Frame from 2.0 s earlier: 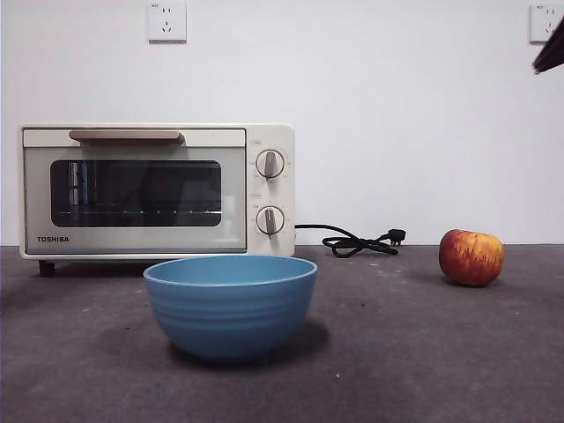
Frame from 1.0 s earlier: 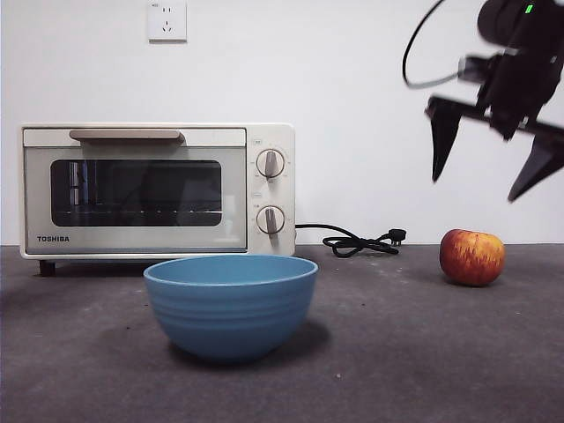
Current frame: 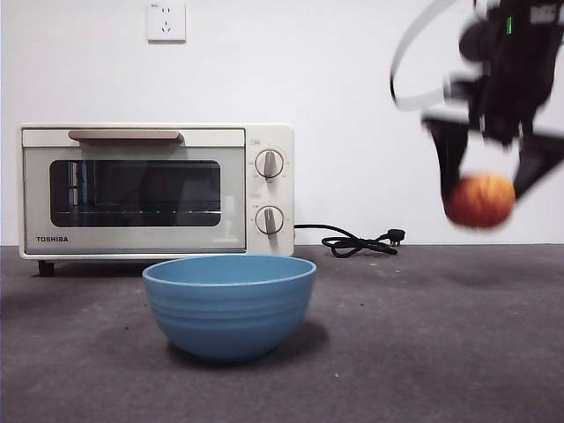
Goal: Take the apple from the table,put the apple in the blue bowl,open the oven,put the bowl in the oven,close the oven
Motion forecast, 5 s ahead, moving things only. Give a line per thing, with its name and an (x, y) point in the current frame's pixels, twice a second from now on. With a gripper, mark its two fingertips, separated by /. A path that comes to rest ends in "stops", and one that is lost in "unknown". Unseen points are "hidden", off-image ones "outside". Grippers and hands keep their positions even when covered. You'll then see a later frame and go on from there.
red-yellow apple: (479, 202) (281, 131) (229, 166) (235, 257) (235, 292) stops
oven door with glass window: (135, 191) (135, 191) (135, 191) (135, 191) (135, 191) (135, 191) (135, 191) (134, 191) (126, 194) (119, 233) (117, 243)
left gripper: outside outside outside outside outside (51, 71)/(56, 66) (109, 105)/(113, 101) (120, 132)/(124, 129) (103, 145)/(108, 141) (60, 242)/(67, 235) (51, 250)/(58, 244)
right gripper: (446, 204)/(513, 201) (238, 128)/(322, 135) (177, 165)/(279, 170) (181, 265)/(279, 256) (173, 263)/(284, 264) (297, 80)/(336, 89) (462, 98)/(467, 102) outside outside outside outside

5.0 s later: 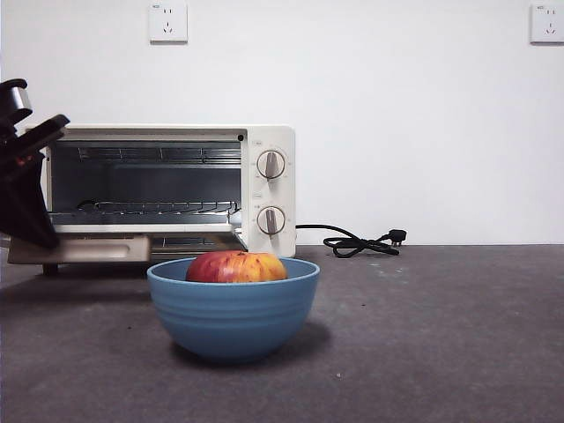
red-yellow apple: (235, 295) (235, 295) (235, 295) (235, 295) (237, 294) (220, 256) (170, 181) (150, 148) (184, 159) (191, 177) (186, 185)
blue bowl: (233, 308) (233, 308) (233, 308) (233, 308) (234, 307) (215, 268) (162, 192) (141, 158) (175, 168) (181, 185) (185, 194)
oven door with glass window: (117, 242) (115, 262) stops
left gripper: (52, 249)/(59, 243) (32, 271)/(40, 264) outside outside outside outside outside outside outside outside outside
right gripper: outside outside (386, 98)/(420, 122) (327, 202)/(363, 221) (301, 269)/(328, 279) (291, 244)/(300, 248) (232, 180)/(238, 184) (195, 154)/(199, 158) (222, 165)/(226, 167) (224, 178)/(231, 181) (217, 177)/(239, 186)

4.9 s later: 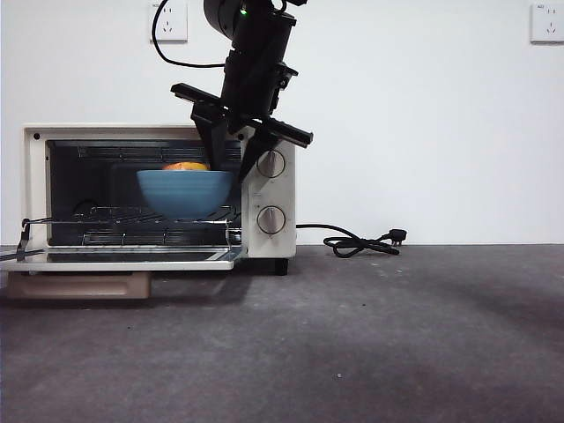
oven door with glass window: (115, 266) (115, 266) (115, 266) (115, 266) (115, 266) (115, 266) (115, 266) (115, 266) (115, 266) (115, 260) (120, 223)
right gripper: (217, 177)/(238, 185) (216, 169)/(245, 178) (215, 125)/(248, 130) (269, 9)/(287, 8) outside outside outside outside outside outside outside

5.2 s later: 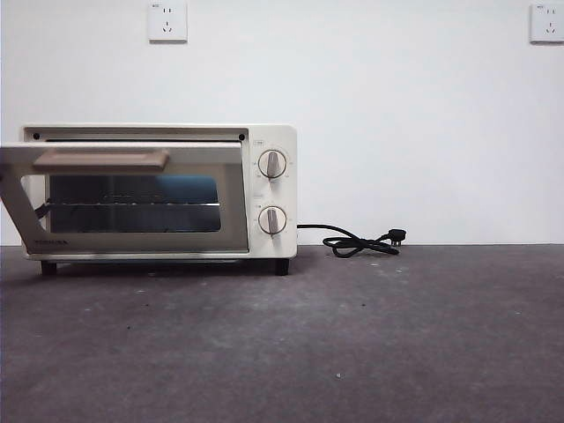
oven door with glass window: (123, 198) (137, 191) stops

